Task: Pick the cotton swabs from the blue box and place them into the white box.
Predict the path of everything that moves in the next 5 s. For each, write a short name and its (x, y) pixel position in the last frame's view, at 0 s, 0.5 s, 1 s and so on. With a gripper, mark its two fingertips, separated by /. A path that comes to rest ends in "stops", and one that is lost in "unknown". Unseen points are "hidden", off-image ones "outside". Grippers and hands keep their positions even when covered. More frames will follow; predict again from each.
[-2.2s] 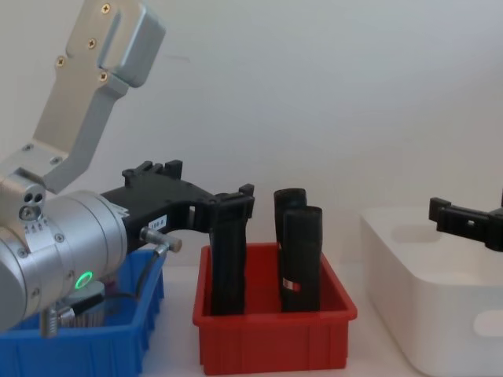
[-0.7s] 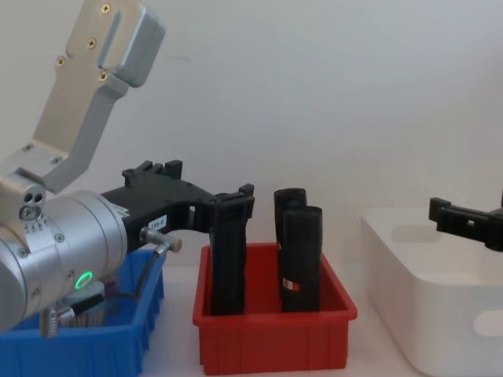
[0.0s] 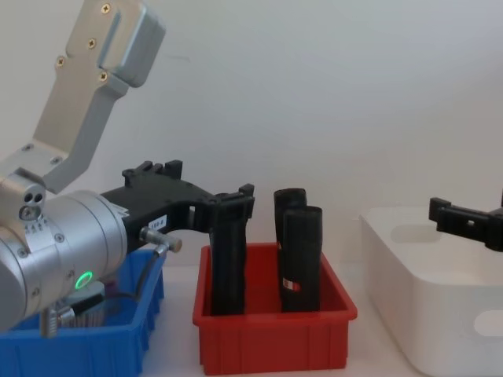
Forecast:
clear swab jar with light blue lid: (83, 313) (83, 313) (83, 313) (83, 313) (83, 313) (83, 313) (83, 313) (85, 313) (90, 293) (96, 273) (114, 241)
left gripper: (248, 197)/(175, 171) (241, 205)/(172, 180) (223, 216)/(158, 193) (183, 230)/(122, 211) (147, 247)/(86, 231) (125, 270)/(65, 253) (111, 291)/(53, 275) (108, 301)/(68, 289) (112, 279)/(74, 267) (116, 257)/(79, 245) (134, 224)/(96, 212)

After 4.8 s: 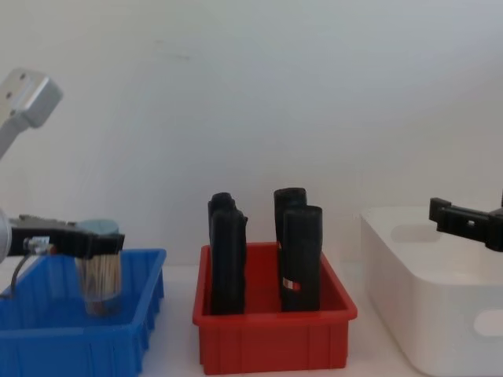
clear swab jar with light blue lid: (99, 261) (136, 211) (186, 184) (224, 180) (259, 179) (268, 179) (271, 179) stops
left gripper: (119, 243)/(82, 232) (156, 194)/(118, 181) (205, 166)/(169, 154) (244, 158)/(208, 147) (279, 155)/(243, 144) (288, 155)/(252, 143) (291, 155)/(255, 143) stops
right gripper: (435, 210)/(501, 198) (435, 210)/(501, 198) (435, 210)/(501, 198) (434, 210)/(501, 198) (432, 210)/(501, 197) (395, 211)/(461, 193) (349, 212)/(410, 189) (303, 213)/(358, 184) (278, 216)/(332, 185) (254, 219)/(307, 185) (243, 224)/(280, 196)

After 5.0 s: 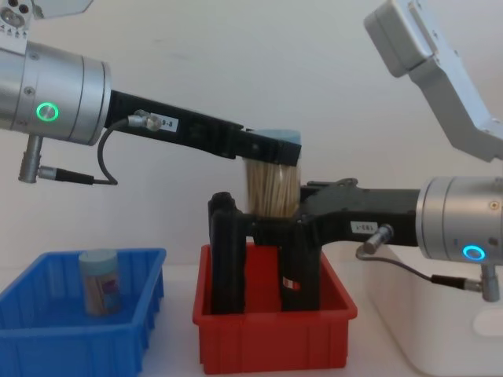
clear swab jar with light blue lid: (273, 180) (263, 177) (280, 175) (310, 171) (389, 160) (455, 166) (473, 188) (472, 261) (468, 303) (471, 303) (472, 303)
right gripper: (243, 224)/(280, 196) (235, 222)/(271, 194) (254, 217)/(291, 192) (284, 211)/(323, 189) (359, 196)/(402, 182) (423, 199)/(468, 190) (445, 218)/(490, 208) (449, 234)/(496, 223) (447, 235)/(497, 225) (449, 228)/(501, 219) (450, 223)/(501, 215)

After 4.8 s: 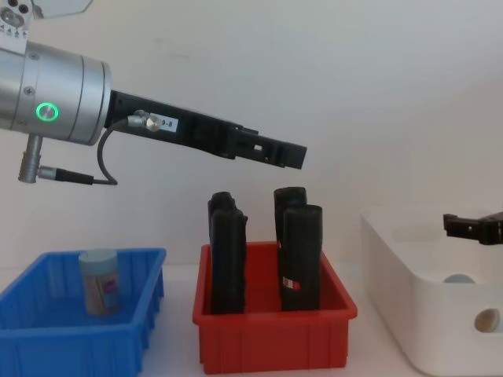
left gripper: (300, 157)/(251, 141) (299, 164)/(248, 145) (294, 176)/(240, 152) (283, 186)/(224, 159) (272, 194)/(207, 166) (255, 196)/(185, 169) (250, 196)/(178, 170) stops
right gripper: (450, 224)/(501, 216) (450, 222)/(501, 214) (448, 221)/(501, 212) (442, 216)/(501, 206) (437, 212)/(501, 201) (435, 209)/(501, 198) (421, 214)/(488, 200) (397, 220)/(462, 203) (352, 228)/(407, 207) (307, 236)/(353, 212) (279, 241)/(321, 218)

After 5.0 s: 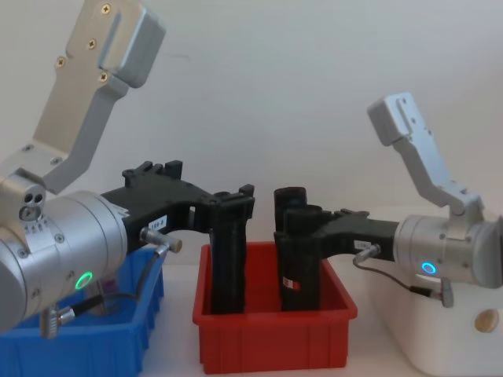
black bag roll with red label: (302, 265) (300, 264) (302, 237) (310, 203) (348, 148) (417, 139) (464, 177) (481, 247) (498, 316) stops
right gripper: (279, 241)/(321, 218) (270, 243)/(303, 222) (276, 213)/(308, 197) (287, 175)/(320, 165) (326, 115)/(362, 108) (395, 104)/(431, 99) (441, 141)/(477, 137) (443, 159)/(490, 154) (446, 177)/(501, 170) stops

